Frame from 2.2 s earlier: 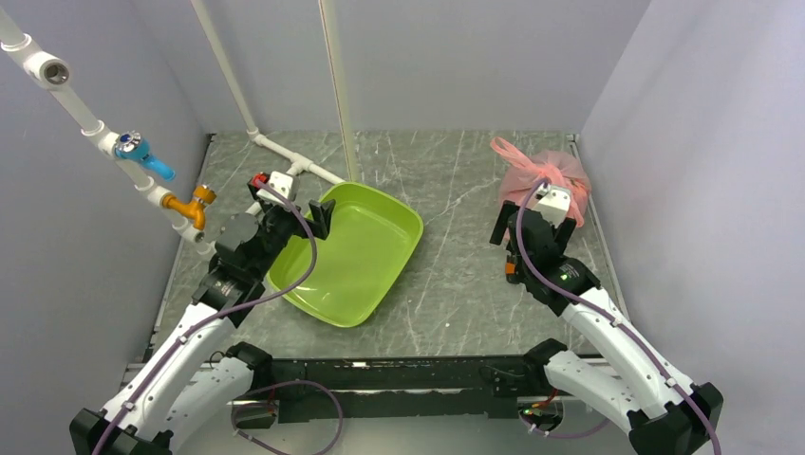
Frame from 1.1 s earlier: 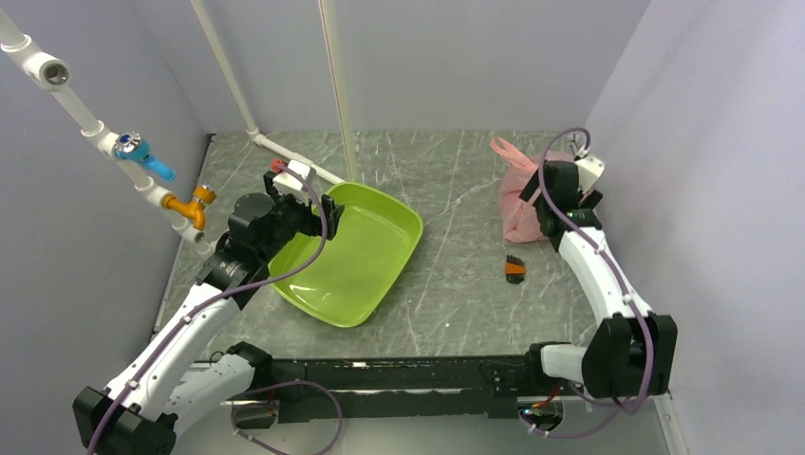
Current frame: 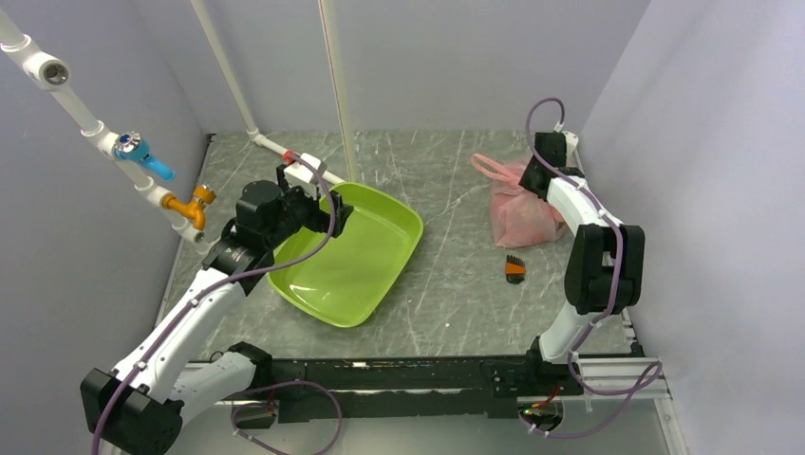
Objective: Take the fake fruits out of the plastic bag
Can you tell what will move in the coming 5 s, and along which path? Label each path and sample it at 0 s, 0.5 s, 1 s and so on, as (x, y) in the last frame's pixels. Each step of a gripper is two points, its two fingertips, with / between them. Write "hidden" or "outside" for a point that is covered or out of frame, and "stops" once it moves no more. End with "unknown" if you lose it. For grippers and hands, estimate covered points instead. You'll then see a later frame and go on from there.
pink plastic bag: (527, 204) (489, 217) (477, 247) (465, 274) stops
robot's left gripper: (319, 190)/(351, 207) (319, 191)/(351, 208) (320, 193)/(352, 209) (340, 206)/(369, 226) (403, 270)/(424, 287) (455, 257)/(484, 270) (448, 258)/(469, 265) (458, 264)/(460, 265) (450, 275)/(450, 275) (456, 275)/(456, 275) (460, 277)/(460, 277)
robot's right gripper: (527, 183)/(536, 187) (495, 196)/(496, 197) (479, 233)/(481, 233) (451, 267)/(465, 269) (442, 269)/(455, 267) (488, 235)/(525, 247) (506, 240)/(542, 253) (481, 248)/(518, 255) (469, 248)/(485, 253) (459, 260)/(473, 267) (464, 257)/(476, 266)

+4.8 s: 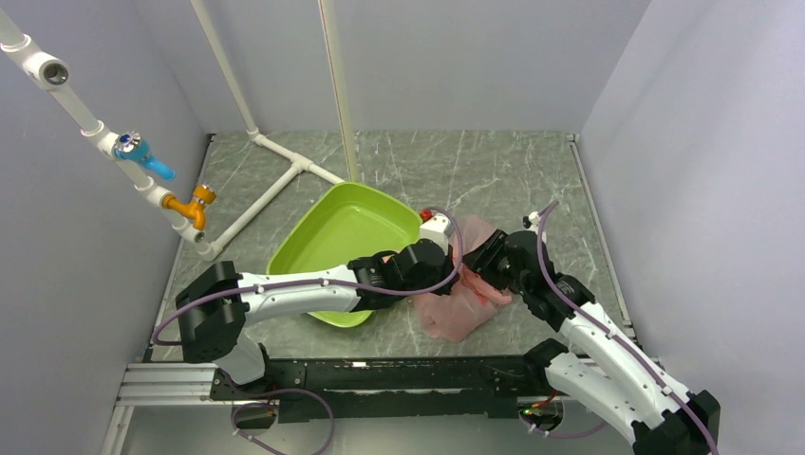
robot's left gripper: (458, 277)/(458, 277) (461, 279)/(461, 279) (444, 290)/(444, 290) (437, 283)/(458, 292) (446, 253)/(476, 269) (442, 270)/(442, 270) (447, 274)/(447, 274) (451, 275)/(451, 275) (453, 276)/(453, 276) (439, 277)/(441, 278) (442, 239)/(473, 252)
robot's right gripper: (464, 257)/(476, 266) (471, 258)/(474, 261) (495, 241)/(495, 241) (506, 240)/(507, 240) (501, 242)/(501, 242) (510, 244)/(510, 244) (502, 235)/(523, 246) (484, 249)/(499, 257) (481, 255)/(484, 257) (519, 230)/(520, 230) (510, 231)/(510, 231)

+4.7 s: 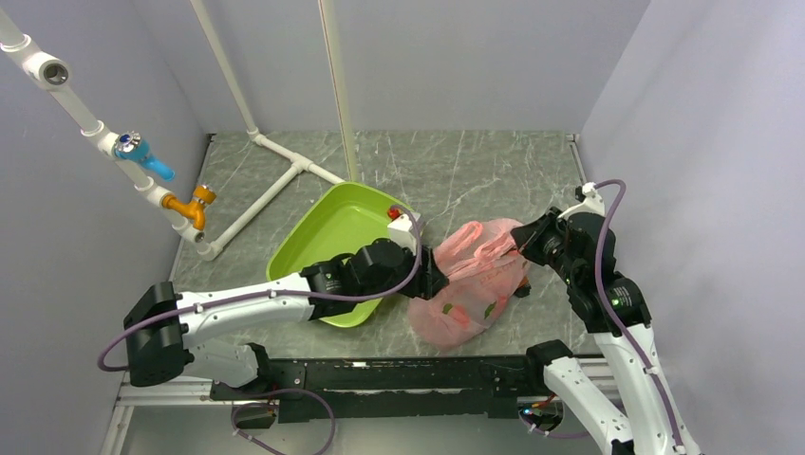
pink plastic bag: (468, 283) (468, 281) (468, 280) (468, 276) (468, 271) (468, 265) (468, 260) (468, 255) stops
red fake fruit: hidden hidden (457, 266) (457, 261) (454, 258) (452, 256) (450, 254) (448, 252) stops
robot's left gripper: (430, 274)/(448, 280) (438, 229)/(473, 243) (447, 240)/(455, 243) (429, 236)/(429, 237) (433, 245)/(433, 245) (427, 259)/(427, 259) (429, 259)/(429, 259) (438, 258)/(438, 258) (444, 256)/(444, 256) (428, 258)/(428, 258) (421, 262)/(422, 264)
robot's right gripper: (514, 230)/(515, 230) (510, 231)/(510, 231) (512, 231)/(512, 231) (499, 214)/(499, 214) (498, 162)/(502, 165) (488, 211)/(518, 220) (474, 241)/(495, 262) (461, 236)/(470, 271) (440, 250)/(448, 273) (437, 270)/(437, 270) (463, 299)/(463, 299)

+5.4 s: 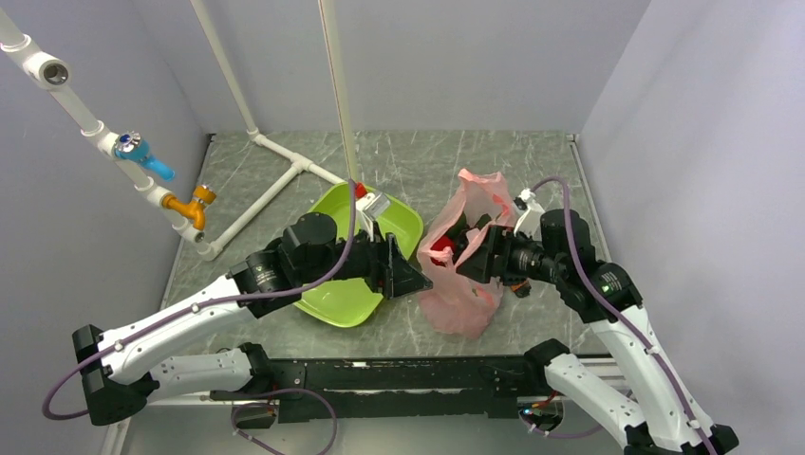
pink plastic bag: (465, 255) (465, 255) (464, 253) (463, 251) (463, 253) (465, 259) (472, 267) (476, 271) stops
orange fake peach: hidden hidden hidden (477, 255) hidden hidden hidden (492, 259) hidden (507, 265) (503, 266)
robot's left gripper: (417, 271)/(432, 283) (395, 257)/(419, 270) (392, 253)/(412, 262) (405, 242)/(430, 249) (429, 226)/(457, 234) (449, 231)/(449, 231) (453, 221)/(453, 221) (447, 230)/(447, 230) (439, 240)/(439, 240) (417, 246)/(420, 246) (445, 255)/(457, 265)
robot's right gripper: (457, 269)/(479, 269) (446, 261)/(458, 235) (434, 264)/(434, 263) (450, 330)/(451, 329) (455, 342)/(457, 341) (449, 337)/(450, 337) (453, 320)/(468, 326) (489, 270)/(520, 286) (500, 276)/(511, 282) (521, 287)/(521, 287) (510, 285)/(511, 286)

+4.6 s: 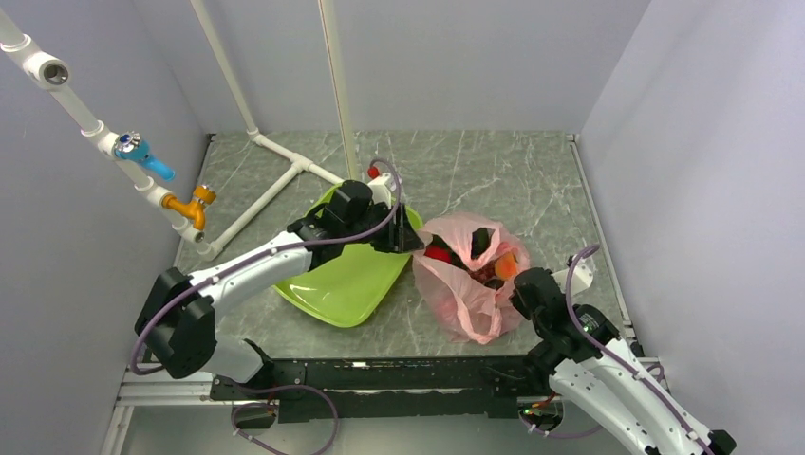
orange fake peach: (506, 265) (502, 266) (498, 264) (497, 261) (495, 261) (491, 262) (488, 262) (484, 260) hidden hidden hidden
robot's left gripper: (412, 244)/(423, 246) (451, 267)/(465, 280) (481, 267)/(489, 273) (483, 271)/(505, 283) (481, 275)/(503, 285) (482, 266)/(485, 267) (477, 259)/(480, 260) (455, 311)/(459, 312) (446, 321)/(450, 324) (436, 344)/(440, 347) (437, 341)/(442, 343)
robot's right gripper: (518, 290)/(518, 290) (510, 285)/(510, 286) (507, 282)/(507, 282) (506, 280)/(506, 280) (507, 280)/(507, 280) (505, 282)/(505, 282) (503, 283)/(504, 284) (482, 274)/(503, 278) (471, 286)/(483, 290) (499, 288)/(528, 311) (476, 307)/(501, 327)

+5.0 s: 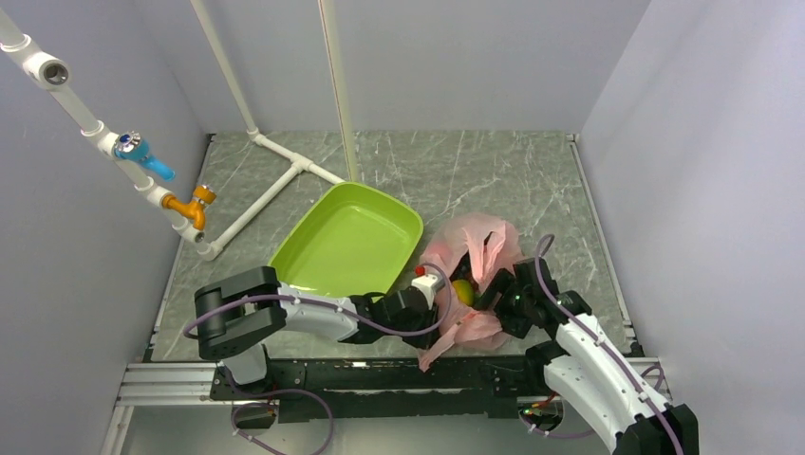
pink plastic bag: (472, 285) (465, 268) (464, 270) (463, 273) (462, 275) (462, 275) (463, 273) (462, 275) stops
yellow-green fake fruit: (462, 293) (453, 277) hidden hidden hidden hidden (460, 284) (420, 270) (362, 261) (345, 258) (343, 270)
robot's left gripper: (436, 339)/(441, 341) (425, 333)/(437, 340) (463, 287)/(484, 303) (457, 276)/(478, 292) (443, 276)/(464, 292) (448, 278)/(462, 289) (457, 263)/(472, 274) (406, 261)/(422, 272) (345, 255)/(362, 260) (329, 253)/(347, 254) (327, 261)/(354, 261)
robot's right gripper: (474, 306)/(497, 325) (475, 277)/(476, 278) (477, 299)/(479, 300) (474, 307)/(481, 311) (478, 311)/(479, 311) (478, 311)/(480, 312) (480, 307)/(481, 309) (475, 300)/(489, 307) (481, 282)/(507, 298) (482, 278)/(513, 294) (485, 270)/(516, 280)

